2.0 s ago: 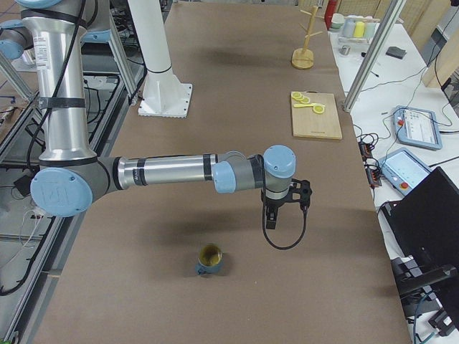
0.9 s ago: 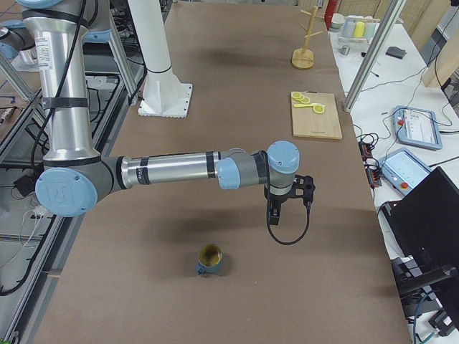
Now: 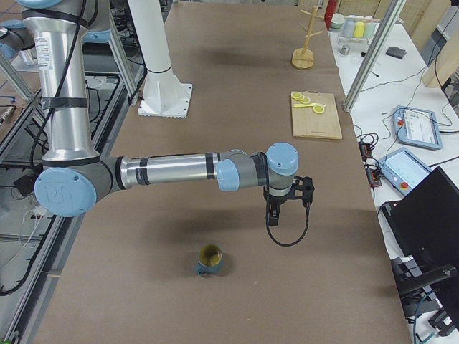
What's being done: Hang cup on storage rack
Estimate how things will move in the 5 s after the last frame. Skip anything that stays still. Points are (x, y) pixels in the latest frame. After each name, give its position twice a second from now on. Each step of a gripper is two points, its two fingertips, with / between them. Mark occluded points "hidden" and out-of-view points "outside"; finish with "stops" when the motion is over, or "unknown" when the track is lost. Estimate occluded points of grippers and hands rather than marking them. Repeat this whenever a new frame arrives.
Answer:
blue cup with yellow inside: (209, 259) (209, 259) (209, 259) (209, 259) (209, 259) (209, 259) (209, 259) (209, 259) (209, 260) (209, 260) (228, 235)
robot's right gripper: (274, 197)/(272, 221) (269, 203)/(269, 226) (250, 220)/(255, 245) (229, 234)/(236, 259) (224, 241)/(232, 266) (221, 245)/(228, 269) (218, 246)/(225, 270) (215, 248)/(223, 272) (213, 251)/(221, 275) (217, 261)/(221, 271) (227, 252)/(227, 253)

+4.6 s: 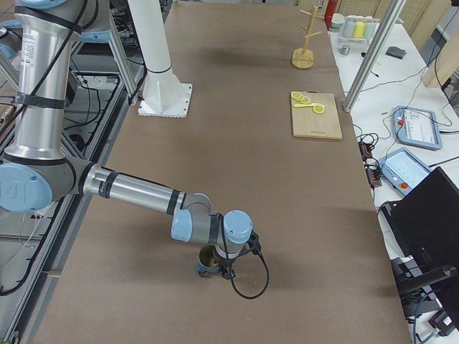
blue cup with yellow inside: (209, 260) (234, 228) (254, 195) (261, 159) (269, 124) (273, 100) (272, 97) (270, 98) (268, 101) stops
robot's right gripper: (219, 262)/(221, 268) (232, 244)/(232, 245) (260, 201)/(260, 202) (276, 148)/(275, 149) (272, 112)/(272, 113) (270, 95)/(270, 96) (270, 93)/(270, 94) (267, 97)/(267, 97) (266, 98)/(266, 99) (268, 93)/(265, 97) (275, 81)/(267, 92)

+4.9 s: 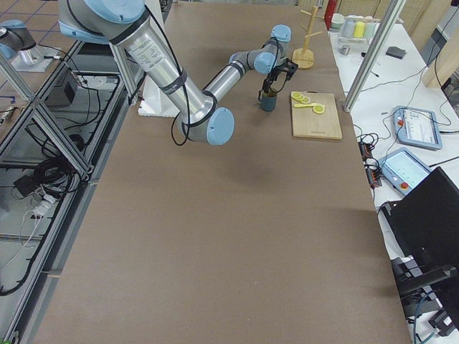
robot's left gripper: outside (266, 5)/(261, 9) (259, 36)/(252, 41) (250, 69)/(243, 76) (255, 81)/(248, 88) (262, 84)/(254, 91) (265, 89)/(257, 96) (264, 93)/(259, 98) (264, 94)/(259, 98) (263, 95)/(260, 98) (267, 92)/(265, 93)
robot's right gripper: (274, 81)/(266, 92) (279, 84)/(271, 97) (280, 93)/(272, 106) (284, 106)/(277, 121) (285, 111)/(278, 125) (285, 112)/(279, 127) stops

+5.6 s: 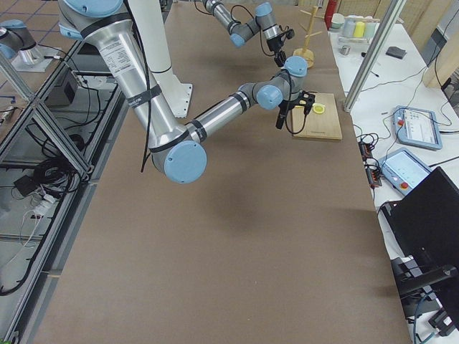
blue cup with yellow inside: hidden (313, 49) (324, 30) (330, 17) (328, 13) (325, 14) (323, 17) (320, 19) (321, 20) (323, 20) (326, 19)
robot's left gripper: (287, 71)/(286, 71) (302, 53)/(303, 53) (318, 34)/(320, 32) (323, 18)/(325, 14) (321, 15)/(323, 11) (316, 16)/(318, 12) (313, 18)/(314, 15) (313, 21)/(315, 17) (316, 23)/(317, 19) (318, 21)/(320, 17) (323, 21)/(325, 17)
robot's right gripper: (285, 112)/(279, 127) (286, 109)/(281, 125) (286, 105)/(281, 121) (286, 103)/(281, 118) stops

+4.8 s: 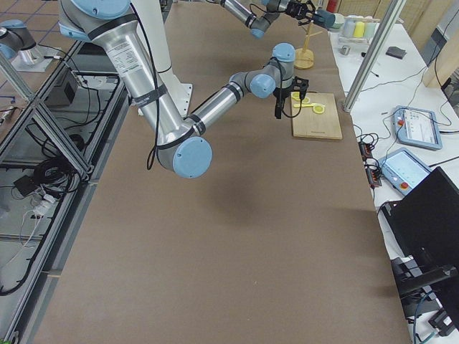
blue cup with yellow inside: (324, 19) (328, 19) (331, 18) (330, 17) (329, 17) (326, 18) (323, 19) (320, 21) (317, 22) stops
robot's left gripper: (320, 21)/(322, 17) (325, 21)/(327, 18) (327, 19)/(329, 15) (326, 20)/(328, 16) (324, 20)/(326, 16) (321, 21)/(323, 17) (318, 21)/(320, 17) (314, 21)/(316, 18) (311, 22)/(313, 19) (310, 23)/(312, 18) (305, 28)/(313, 13)

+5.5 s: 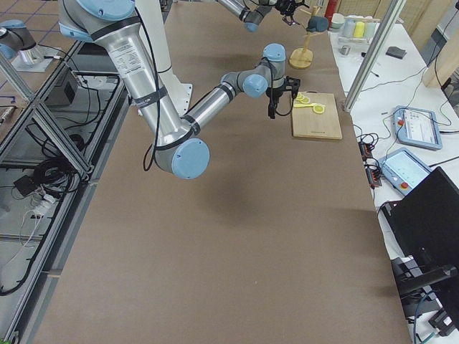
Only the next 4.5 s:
robot's left gripper: (300, 24)/(309, 8) (296, 2)/outside outside outside outside outside outside outside outside outside/(260, 1)
robot's right gripper: (276, 103)/(273, 118) (273, 107)/(270, 122) (274, 121)/(269, 136) (274, 144)/(270, 160) (267, 176)/(265, 194) (255, 208)/(254, 230) (243, 233)/(239, 258) (251, 228)/(248, 252) (260, 213)/(256, 237) (257, 215)/(252, 239)

